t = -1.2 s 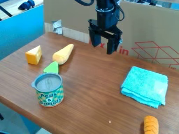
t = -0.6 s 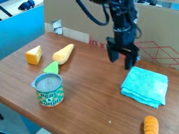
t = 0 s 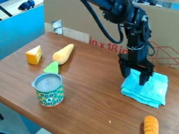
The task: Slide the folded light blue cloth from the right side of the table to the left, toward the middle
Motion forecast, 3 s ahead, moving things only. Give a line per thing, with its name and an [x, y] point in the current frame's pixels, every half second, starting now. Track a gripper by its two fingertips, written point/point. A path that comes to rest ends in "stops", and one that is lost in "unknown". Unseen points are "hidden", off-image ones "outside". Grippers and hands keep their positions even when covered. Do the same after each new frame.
folded light blue cloth: [145, 86] [144, 86] [128, 81] [112, 76] [103, 73] [100, 72] [100, 72]
black robot gripper: [126, 77]/[142, 84] [128, 78]/[144, 87] [113, 74]/[128, 83] [98, 70]/[111, 78] [90, 65]/[102, 74] [88, 57]/[101, 65] [89, 47]/[103, 55]

